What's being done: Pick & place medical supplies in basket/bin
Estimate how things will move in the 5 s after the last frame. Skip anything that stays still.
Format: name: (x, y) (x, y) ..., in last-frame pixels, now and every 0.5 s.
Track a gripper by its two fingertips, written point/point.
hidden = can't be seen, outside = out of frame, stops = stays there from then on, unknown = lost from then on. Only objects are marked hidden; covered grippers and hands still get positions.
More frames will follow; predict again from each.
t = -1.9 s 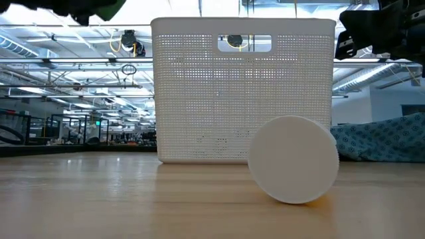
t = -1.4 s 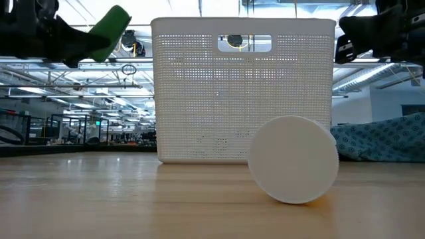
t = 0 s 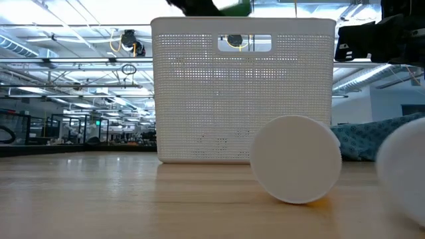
robot's left gripper: (229, 27)/(229, 26) (239, 95)/(240, 94) (232, 130)/(233, 129) (235, 113)/(236, 113) (253, 103)/(254, 102) (243, 145)/(244, 145) (244, 146)/(246, 147) (245, 92)/(249, 88) (187, 28)/(187, 27) (158, 36)/(158, 36) (145, 59)/(145, 59)

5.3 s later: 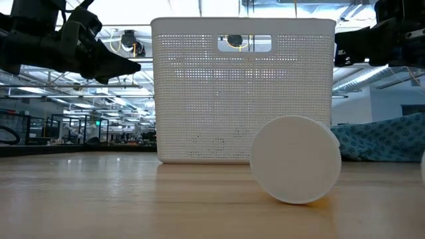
robot's left gripper: (142, 66)/(142, 66) (143, 68)/(143, 67) (142, 73)/(142, 72) (142, 76)/(142, 75) (140, 84)/(140, 82) (137, 93)/(137, 91) stops
robot's right gripper: (338, 36)/(338, 36) (348, 7)/(348, 7) outside outside outside outside outside outside outside outside outside

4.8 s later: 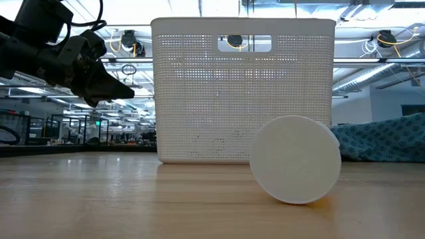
white bottle with orange cap: hidden hidden hidden hidden (379, 4) hidden hidden (232, 77) (222, 108) hidden hidden
robot's left gripper: (136, 95)/(136, 93) (136, 95)/(136, 93) (136, 95)/(136, 93) (136, 94)/(136, 93) (138, 91)/(138, 90) (139, 88)/(139, 86) (140, 84)/(140, 83) stops
robot's right gripper: outside outside outside outside outside outside (252, 4)/(251, 5) (226, 76)/(223, 75) (219, 112)/(214, 109) (220, 131)/(216, 128) (224, 129)/(219, 126)

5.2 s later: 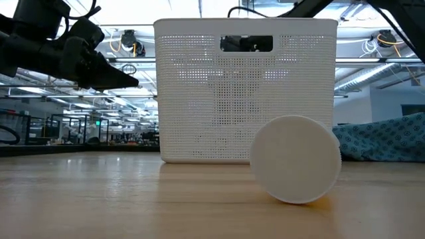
robot's left gripper: (140, 83)/(140, 82) (140, 82)/(140, 82) (140, 85)/(139, 84) (140, 83)/(140, 83) (138, 87)/(137, 86) (138, 81)/(137, 80) outside outside outside (266, 43)/outside (272, 108)/(369, 49)
robot's right gripper: (225, 122)/(219, 118) (231, 70)/(227, 66) outside (313, 4)/(313, 4) (321, 28)/(321, 28) (325, 28)/(325, 28) (326, 22)/(326, 22) (326, 22)/(326, 22) (326, 22)/(326, 22) (328, 14)/(328, 14) (328, 12)/(328, 12)

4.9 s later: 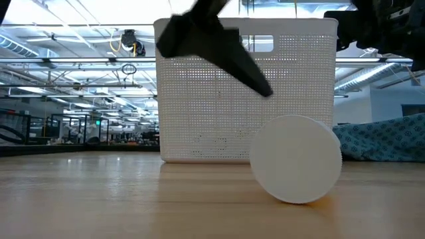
orange pill bottle with white cap: (296, 159) (289, 159) (283, 158) (284, 146) hidden hidden (129, 18) (144, 19) (224, 40) (246, 90) hidden
robot's left gripper: (274, 93)/(371, 26) (263, 178)/(369, 150) (272, 182)/(342, 165) (285, 93)/(322, 67) outside outside (139, 20)/(139, 14) (152, 22)/(154, 15) (229, 43)/(231, 40) (248, 115)/(249, 112) (239, 143)/(240, 143)

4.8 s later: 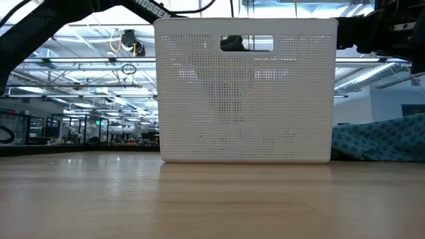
robot's left gripper: (244, 132)/(245, 130) (240, 144)/(241, 143) (246, 108)/(251, 104) (214, 15)/(213, 9) (168, 26)/(168, 26) (141, 60)/(141, 60) (138, 52)/(138, 52) (139, 63)/(139, 63) (138, 71)/(138, 71) (137, 78)/(137, 77) (136, 84)/(136, 82)
robot's right gripper: (330, 17)/(330, 17) (331, 16)/(331, 16) (331, 16)/(331, 16) (330, 20)/(330, 20) (330, 21)/(330, 21) (329, 24)/(329, 24) (329, 25)/(329, 25) outside outside outside outside

